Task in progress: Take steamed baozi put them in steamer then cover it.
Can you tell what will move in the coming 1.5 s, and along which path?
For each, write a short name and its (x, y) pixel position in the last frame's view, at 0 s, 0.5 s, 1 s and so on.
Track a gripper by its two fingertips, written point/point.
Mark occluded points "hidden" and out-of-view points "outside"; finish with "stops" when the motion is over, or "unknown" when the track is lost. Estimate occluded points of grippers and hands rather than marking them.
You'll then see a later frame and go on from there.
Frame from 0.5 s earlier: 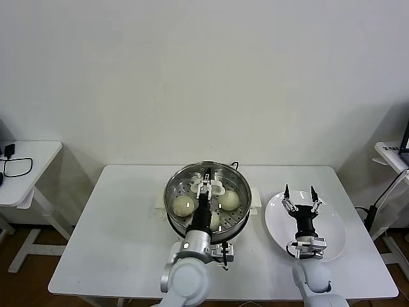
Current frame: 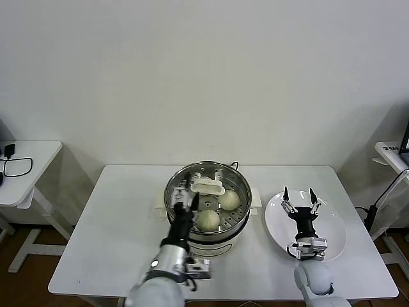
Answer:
robot's left gripper: (190, 172)/(199, 192) (115, 172)/(141, 184) (90, 191)/(119, 195) (83, 198)/(112, 200)
robot's right gripper: (312, 189)/(287, 187) (312, 195)/(288, 193) (311, 199)/(287, 197) (311, 198)/(287, 197)

